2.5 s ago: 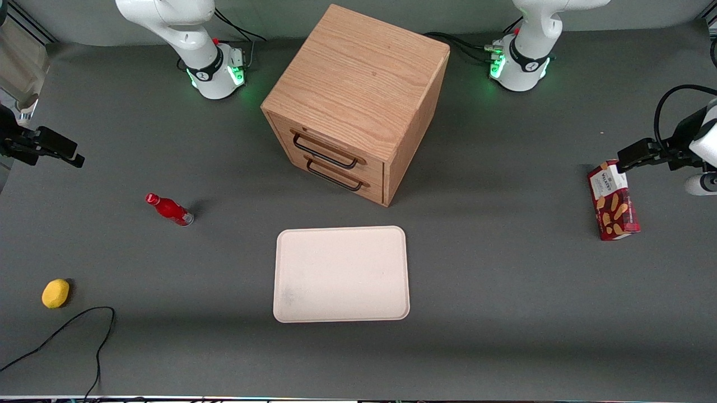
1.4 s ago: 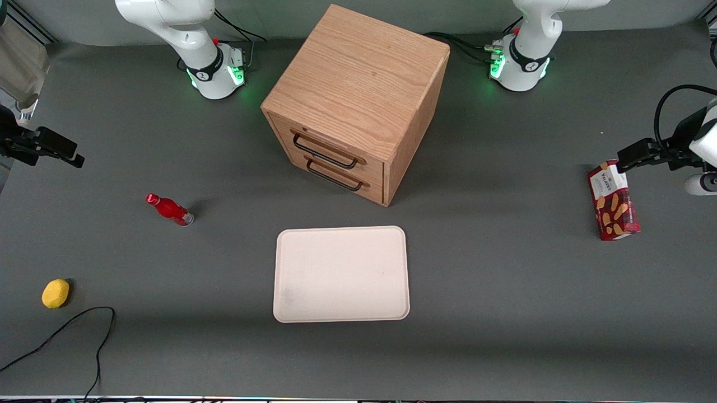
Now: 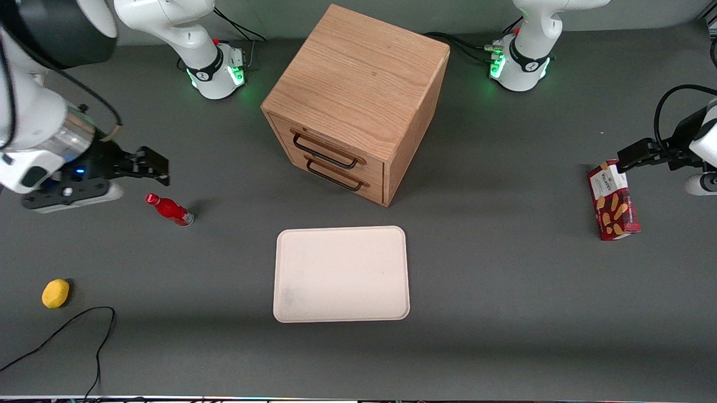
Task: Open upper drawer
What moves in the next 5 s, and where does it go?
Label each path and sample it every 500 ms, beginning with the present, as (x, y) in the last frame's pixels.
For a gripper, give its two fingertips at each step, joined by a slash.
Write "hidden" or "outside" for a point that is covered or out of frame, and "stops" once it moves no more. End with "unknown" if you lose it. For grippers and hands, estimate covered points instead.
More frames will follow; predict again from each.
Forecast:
gripper: (123, 191)/(167, 182) (191, 190)/(230, 167) (248, 168)/(281, 139) (268, 162)/(298, 132) (283, 156)/(307, 123) (289, 153)/(311, 118) (291, 155)/(310, 119) (297, 165)/(316, 131) (301, 172)/(319, 139) (304, 177)/(322, 145) (305, 180)/(323, 149)

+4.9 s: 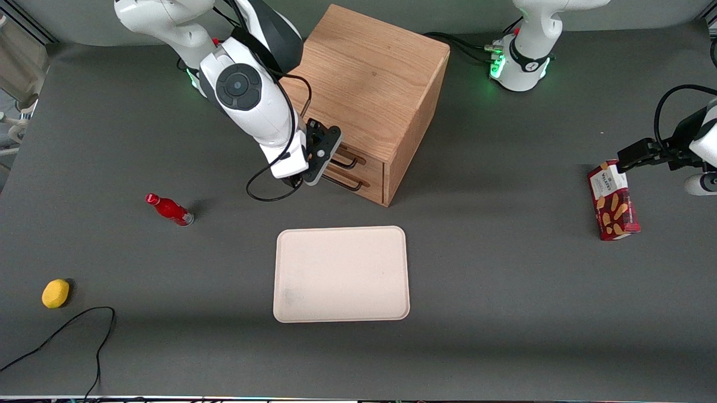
wooden upper drawer with black handle: (347, 111) (347, 111) (347, 111) (347, 111) (347, 111) (347, 111) (346, 112) (342, 119) (337, 129) (331, 141) (325, 151)
gripper: (305, 179)/(323, 148) (306, 182)/(324, 151) (305, 183)/(323, 152) (305, 187)/(322, 156) (306, 189)/(323, 159) (308, 192)/(324, 162) (308, 193)/(324, 162) (303, 203)/(319, 172) (297, 213)/(313, 182) (289, 227)/(305, 195) (282, 238)/(298, 206)

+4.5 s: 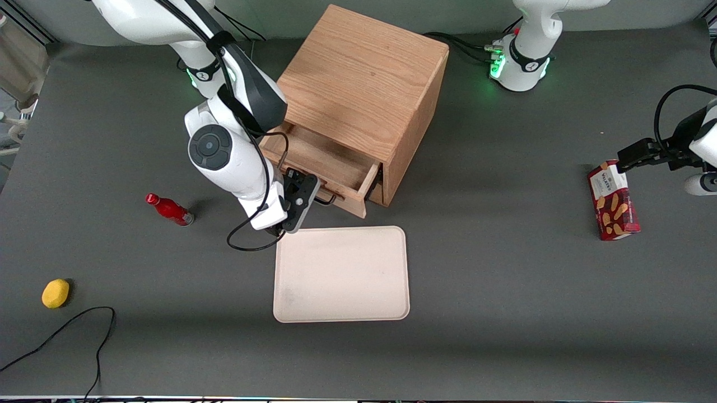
wooden upper drawer with black handle: (330, 141) (325, 151) (320, 159) (316, 167) (314, 171) (313, 173) (311, 177) (309, 181) (306, 186) (304, 189) (303, 191)
gripper: (289, 227)/(305, 195) (281, 239)/(298, 206) (275, 248)/(290, 215) (264, 253)/(279, 219) (261, 257)/(276, 223) (264, 260)/(279, 226) (266, 269)/(281, 235) (266, 275)/(281, 241) (261, 281)/(277, 247) (258, 284)/(274, 250) (257, 286)/(274, 251)

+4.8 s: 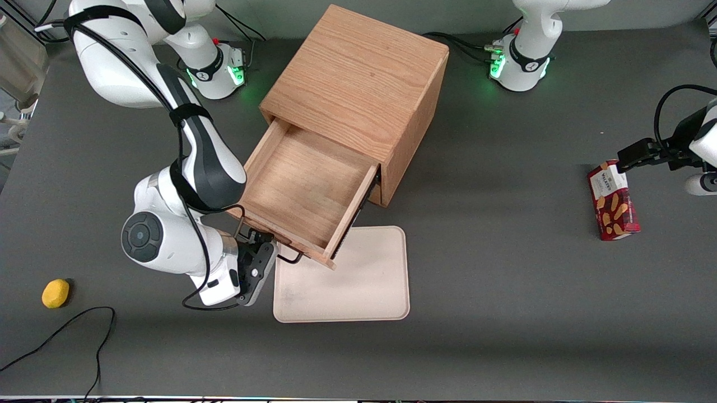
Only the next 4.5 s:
gripper: (257, 285)/(274, 251) (254, 285)/(271, 250) (239, 274)/(258, 236) (215, 248)/(238, 210) (168, 214)/(206, 184) (116, 170)/(162, 159) (76, 145)/(119, 141) (59, 158)/(98, 158) (60, 168)/(98, 170) (56, 162)/(95, 162)

